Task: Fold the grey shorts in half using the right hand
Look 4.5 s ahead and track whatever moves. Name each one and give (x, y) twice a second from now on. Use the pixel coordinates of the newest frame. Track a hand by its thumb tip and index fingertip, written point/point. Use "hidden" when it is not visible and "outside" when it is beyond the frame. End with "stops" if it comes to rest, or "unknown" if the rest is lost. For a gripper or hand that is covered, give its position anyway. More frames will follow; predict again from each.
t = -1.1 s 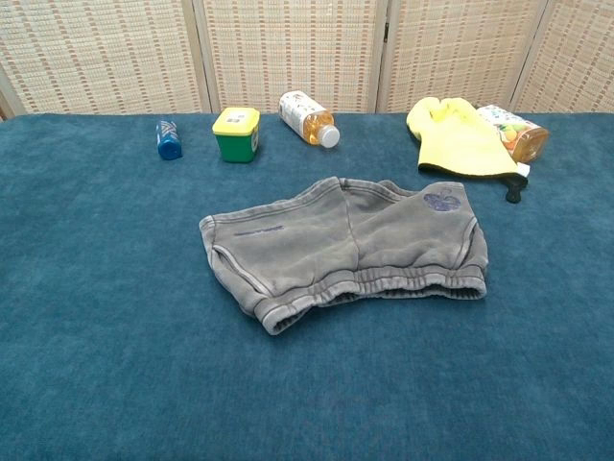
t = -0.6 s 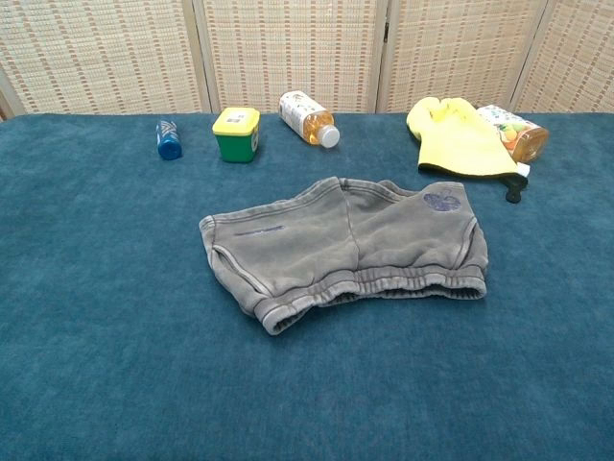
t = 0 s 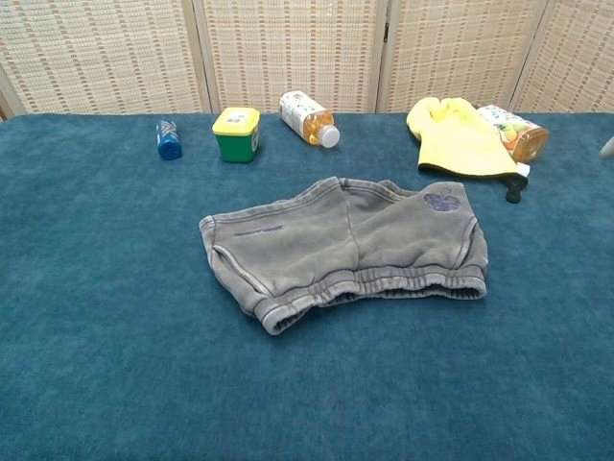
grey shorts: (347, 247) (347, 247) (347, 247) (353, 247) (362, 247) (400, 250) (355, 249) (341, 258) (335, 257) (335, 257)
silver robot hand: (612, 209)/(602, 156) (535, 256)/(503, 215) (497, 260)/(467, 226) (489, 253)/(464, 226) (501, 238)/(483, 222) (538, 208)/(516, 198) (395, 197)/(361, 182) (353, 234)/(305, 208) (339, 252)/(244, 161) (382, 213)/(305, 125)

